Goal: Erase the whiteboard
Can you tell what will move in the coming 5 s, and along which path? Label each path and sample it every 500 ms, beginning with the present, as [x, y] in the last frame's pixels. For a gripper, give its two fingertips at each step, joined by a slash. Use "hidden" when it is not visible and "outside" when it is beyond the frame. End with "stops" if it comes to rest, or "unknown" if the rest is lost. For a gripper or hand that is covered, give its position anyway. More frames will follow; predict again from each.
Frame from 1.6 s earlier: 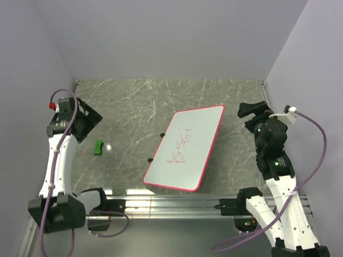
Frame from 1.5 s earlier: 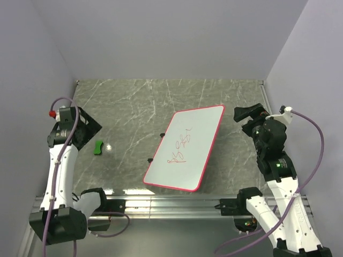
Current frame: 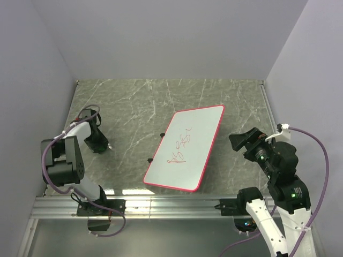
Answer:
green eraser: [99, 147] [100, 146] [102, 145] [103, 145] [104, 144] [116, 135] [153, 119] [181, 130] [183, 134] [176, 136] [188, 130]
robot's left gripper: [100, 152]/[106, 147] [97, 153]/[111, 144] [97, 146]/[109, 140] [101, 149]/[111, 143] [103, 145]/[106, 143] [107, 139]/[107, 139] [155, 119]/[155, 119] [182, 133]/[182, 133] [191, 132]/[191, 132] [179, 136]/[179, 136] [185, 133]/[186, 133]
robot's right gripper: [231, 135]/[245, 143] [230, 136]/[245, 144] [234, 136]/[251, 143] [232, 141]/[249, 148] [228, 141]/[244, 147] [220, 139]/[235, 144] [208, 142]/[218, 147] [207, 141]/[210, 143] [207, 139]/[208, 140] [209, 137]/[209, 137] [209, 136]/[209, 137]

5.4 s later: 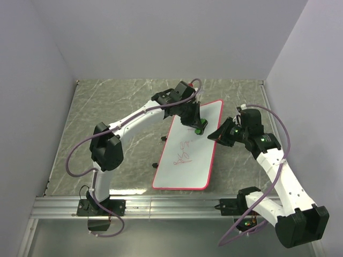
green eraser: [201, 127] [177, 130] [198, 127] [192, 133] [186, 148] [194, 145] [182, 140] [188, 134] [196, 133] [186, 137] [189, 148]
robot's left gripper: [201, 128]/[202, 128] [178, 132]/[178, 132] [199, 129]/[199, 129] [190, 135]/[190, 135] [188, 149]/[188, 149] [194, 147]/[194, 147] [180, 143]/[181, 143] [186, 138]/[186, 138] [198, 136]/[198, 136] [186, 140]/[186, 140] [195, 151]/[195, 151]

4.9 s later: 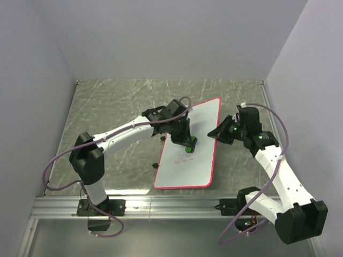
green eraser: [191, 145] [184, 157] [174, 152] [178, 147] [187, 147] [177, 152] [161, 143] [125, 131] [120, 141] [126, 144] [126, 145]
robot's left gripper: [192, 146]/[192, 146] [188, 159]/[188, 159] [175, 154]/[175, 154] [175, 150]/[175, 150] [195, 148]/[195, 148] [177, 156]/[178, 156] [163, 146]/[163, 146] [125, 127]/[125, 127] [118, 143]/[122, 140] [112, 145]/[124, 140] [108, 126]/[125, 118]
robot's right gripper: [209, 134]/[209, 135] [207, 128]/[207, 128] [208, 128]/[208, 129] [208, 129]/[209, 129] [208, 129]/[209, 130] [208, 129]/[209, 130] [207, 128]/[208, 129] [208, 131]/[209, 132] [205, 139]/[210, 143] [204, 135]/[216, 143] [216, 121]/[231, 126]

